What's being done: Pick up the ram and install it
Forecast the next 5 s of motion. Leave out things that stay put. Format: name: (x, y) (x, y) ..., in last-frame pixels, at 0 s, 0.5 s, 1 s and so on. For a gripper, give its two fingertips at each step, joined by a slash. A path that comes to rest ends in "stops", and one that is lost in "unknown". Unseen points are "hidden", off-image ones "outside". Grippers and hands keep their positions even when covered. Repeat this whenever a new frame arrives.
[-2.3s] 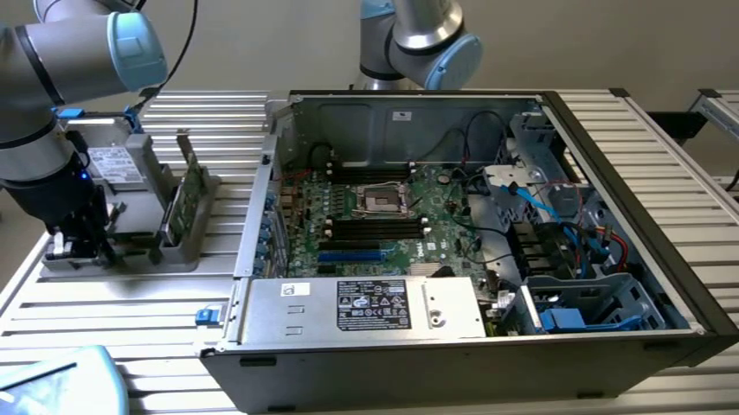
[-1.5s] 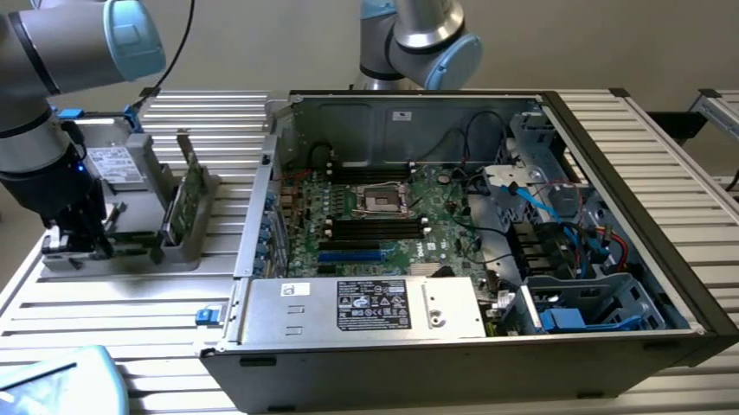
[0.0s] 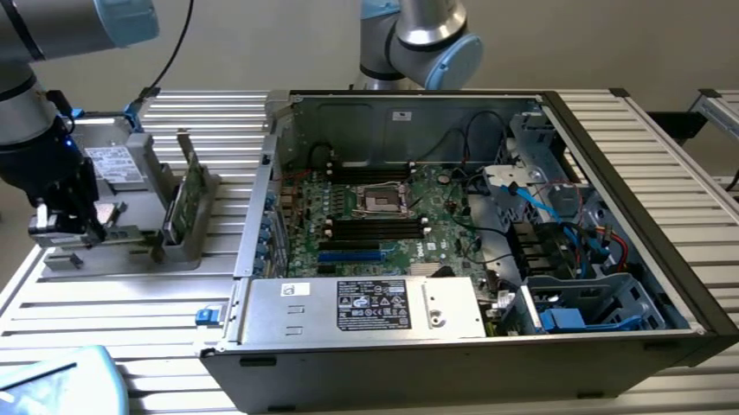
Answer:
green RAM stick: (88, 236) (83, 225) (85, 215) (91, 206) (100, 199) (109, 191) (117, 185) (125, 179) (133, 175) (144, 171) (155, 166)
gripper: (95, 236)/(94, 239) (92, 226)/(91, 228) (94, 216)/(93, 218) (101, 207)/(100, 209) (110, 199)/(109, 201) (119, 192)/(118, 194) (127, 185)/(127, 188) (137, 179)/(136, 182) (146, 175)/(146, 178) (160, 173)/(159, 176) (172, 171)/(172, 174)

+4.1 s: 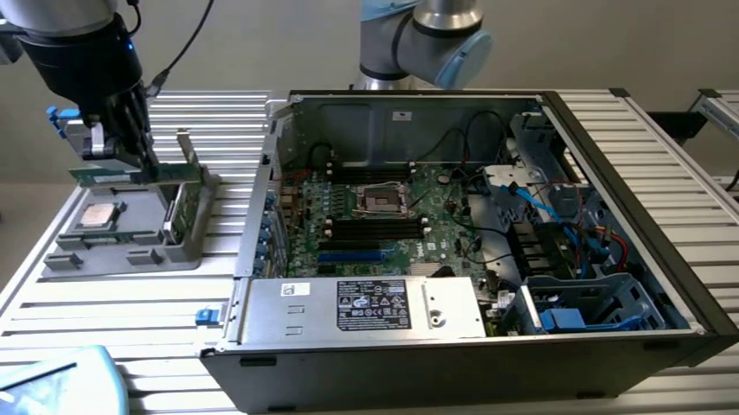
green RAM stick: (135, 174) (146, 170) (157, 165) (169, 161) (176, 157) (186, 152) (196, 149) (210, 149) (227, 149) (243, 149) (259, 149)
gripper: (149, 174)/(148, 177) (162, 173)/(162, 176) (174, 170)/(173, 172) (182, 162)/(181, 165) (190, 157)/(190, 159) (199, 152)/(199, 155) (208, 150)/(208, 153) (221, 150)/(221, 153) (235, 150)/(235, 153) (251, 150)/(251, 153) (269, 150)/(269, 153)

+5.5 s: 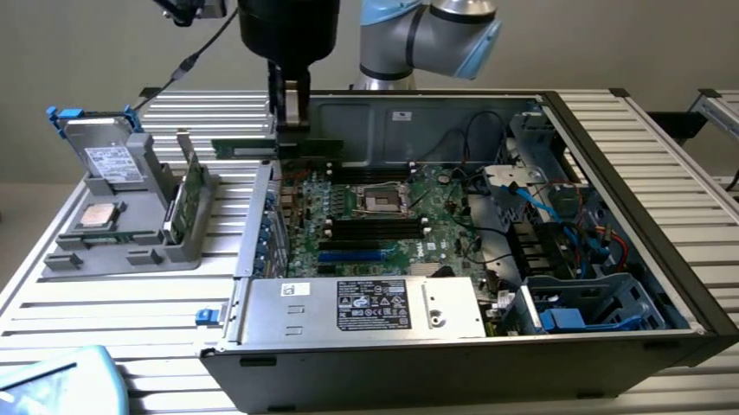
green RAM stick: (277, 149) (299, 148) (320, 147) (342, 145) (352, 148) (361, 151) (371, 153) (376, 155) (376, 156) stops
gripper: (288, 150)/(289, 153) (309, 149)/(309, 152) (330, 147)/(330, 150) (351, 146)/(351, 149) (370, 147)/(371, 150) (377, 149)/(378, 152) (381, 154)/(382, 157) (385, 158)/(385, 161) stops

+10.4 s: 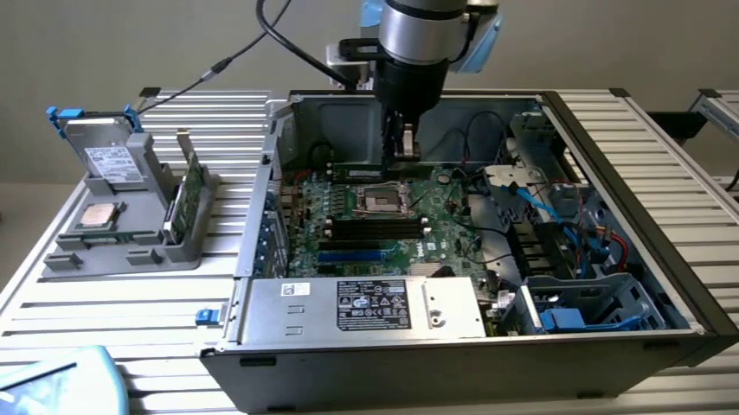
green RAM stick: (382, 172) (381, 177) (380, 182) (379, 188) (378, 195) (378, 200) (378, 205) (378, 209) stops
gripper: (388, 173)/(389, 175) (386, 178)/(387, 180) (385, 183)/(386, 185) (384, 188)/(385, 191) (383, 194)/(384, 196) (383, 200)/(383, 203) (382, 205)/(383, 207) (383, 209)/(383, 212) (383, 212)/(384, 214) stops

